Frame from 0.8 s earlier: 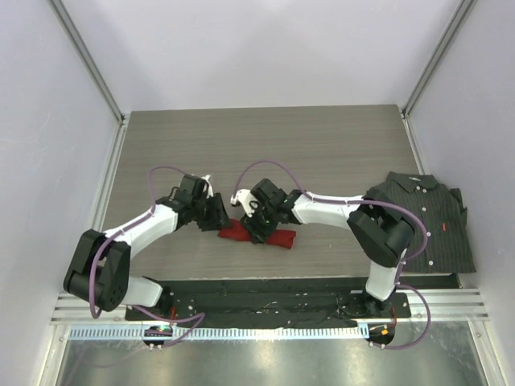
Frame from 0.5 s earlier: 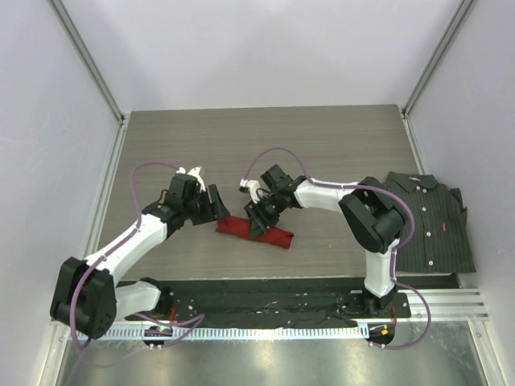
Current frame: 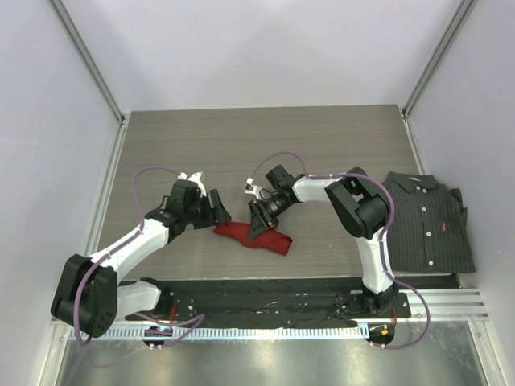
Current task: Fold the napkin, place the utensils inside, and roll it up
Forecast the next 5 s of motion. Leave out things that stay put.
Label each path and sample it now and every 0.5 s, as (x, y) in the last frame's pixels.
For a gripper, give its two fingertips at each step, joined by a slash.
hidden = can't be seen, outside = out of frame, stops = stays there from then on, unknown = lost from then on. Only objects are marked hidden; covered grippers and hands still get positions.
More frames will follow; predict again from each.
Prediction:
rolled red napkin: (254, 238) (255, 240) (256, 237) (257, 236) (257, 235) (257, 231) (295, 205) (312, 196) stops
robot's left gripper: (215, 220)/(230, 217) (223, 223)/(230, 221) (229, 220)/(230, 220) (229, 220)/(230, 220) (230, 220)/(230, 220) (216, 215)/(236, 209) (191, 190)/(217, 182) (179, 185)/(206, 178) (174, 181)/(201, 175) (167, 182)/(195, 179) (162, 184)/(191, 181)
robot's right gripper: (249, 241)/(254, 241) (249, 242)/(254, 243) (249, 232)/(263, 224) (247, 232)/(259, 215) (247, 243)/(258, 222) (252, 237)/(260, 225) (287, 205)/(301, 202) (304, 191)/(326, 193) (299, 181)/(323, 184) (324, 167)/(351, 169) (328, 189)/(356, 190)

